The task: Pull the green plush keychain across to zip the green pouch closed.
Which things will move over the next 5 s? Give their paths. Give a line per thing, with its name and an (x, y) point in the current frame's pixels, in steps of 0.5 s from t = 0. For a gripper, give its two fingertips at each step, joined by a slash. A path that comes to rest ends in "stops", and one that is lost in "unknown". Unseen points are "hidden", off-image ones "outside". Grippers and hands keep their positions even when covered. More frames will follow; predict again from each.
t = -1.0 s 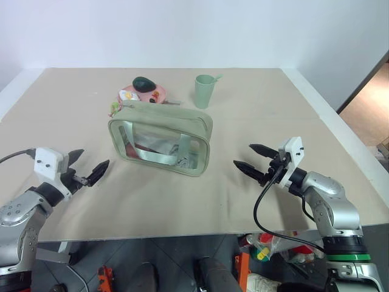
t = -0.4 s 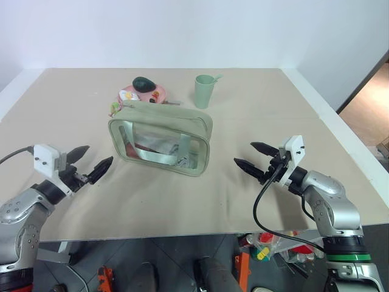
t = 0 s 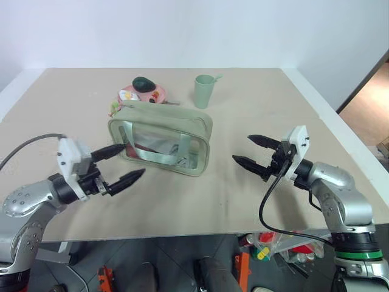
green zippered pouch: (161, 138) (161, 138) (160, 138) (168, 142) (185, 145) (182, 144) stops
green plush keychain: (116, 109) (116, 109) (115, 109) (117, 122) (128, 128) (126, 127) (127, 127) (135, 124) (155, 119) (172, 119) (169, 117)
left gripper: (126, 146)/(145, 169) (150, 149)/(164, 177) (148, 147)/(164, 173) (150, 148)/(166, 174) (130, 134)/(151, 152) (103, 128)/(124, 131) (120, 131)/(127, 133) (132, 127)/(135, 129) (152, 117)/(154, 119) (170, 113)/(171, 115) (145, 123)/(155, 135)
right gripper: (247, 136)/(232, 156) (204, 126)/(189, 145) (201, 134)/(194, 138) (214, 131)/(207, 137) (232, 137)/(226, 143) (228, 136)/(221, 142) (226, 137)/(219, 142) (226, 137)/(219, 143) (227, 138)/(220, 144) stops

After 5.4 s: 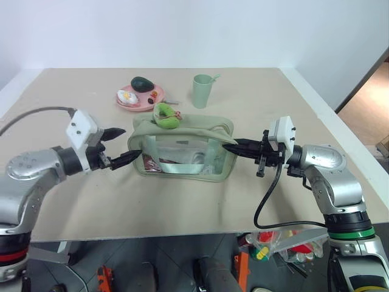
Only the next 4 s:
green zippered pouch: (182, 147) (185, 147) (196, 146) (198, 146) (201, 146) (203, 144) stops
green plush keychain: (167, 116) (168, 113) (176, 114) (176, 113) (183, 104) (242, 115) (262, 148) (254, 159) (250, 164)
left gripper: (126, 131)/(142, 151) (137, 132)/(144, 137) (148, 137)/(152, 139) (150, 138)/(154, 140) (152, 135)/(157, 137) (156, 135)/(160, 137) (153, 131)/(161, 137) (143, 122)/(161, 136) (134, 121)/(156, 137)
right gripper: (229, 140)/(222, 145) (230, 131)/(223, 153) (193, 97)/(185, 130) (179, 108)/(175, 123) (186, 104)/(182, 112) (245, 114)/(243, 118) (273, 133)/(266, 140) (286, 116)/(266, 133) (288, 119)/(264, 140)

